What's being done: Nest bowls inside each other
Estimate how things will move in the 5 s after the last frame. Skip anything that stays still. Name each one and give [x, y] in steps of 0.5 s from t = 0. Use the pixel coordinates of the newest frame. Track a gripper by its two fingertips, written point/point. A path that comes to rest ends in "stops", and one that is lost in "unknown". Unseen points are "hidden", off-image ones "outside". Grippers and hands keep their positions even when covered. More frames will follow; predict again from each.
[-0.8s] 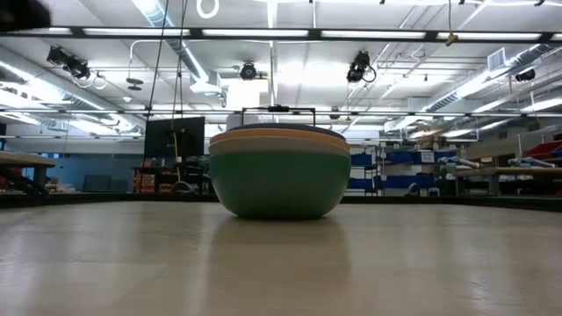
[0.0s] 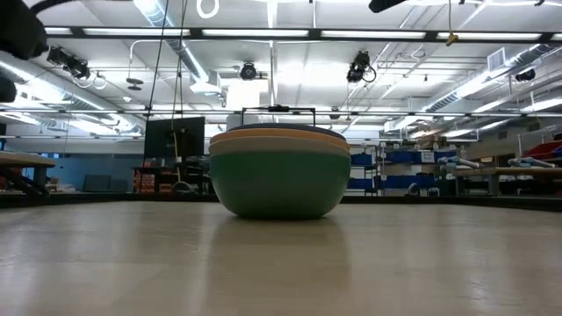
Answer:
translucent purple bowl: hidden hidden [2, 128] [72, 85] [189, 12] [262, 60] [259, 91] [299, 108] [290, 141] [286, 154] [286, 154]
robot's left gripper: outside outside outside [27, 90]/[27, 90] [220, 21]/[220, 21] [259, 66]/[259, 66] [257, 96]/[257, 96] [283, 113]/[285, 112] [275, 103]/[278, 101] outside outside
robot's right gripper: outside/[374, 9] outside/[373, 9] outside/[369, 10] outside/[365, 10] outside/[363, 12] outside/[363, 13] outside/[362, 13] outside/[362, 13] outside/[361, 14] outside outside

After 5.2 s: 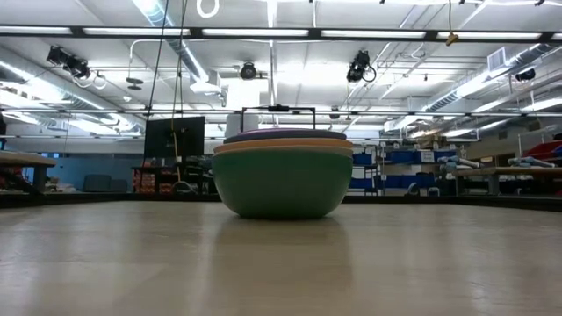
robot's left gripper: outside outside outside outside [148, 21]/[143, 14] [149, 64]/[143, 60] [149, 69]/[144, 65] stops
robot's right gripper: outside outside outside outside outside [471, 14]/[446, 31] outside [504, 6]/[473, 24] [499, 33]/[470, 52] stops

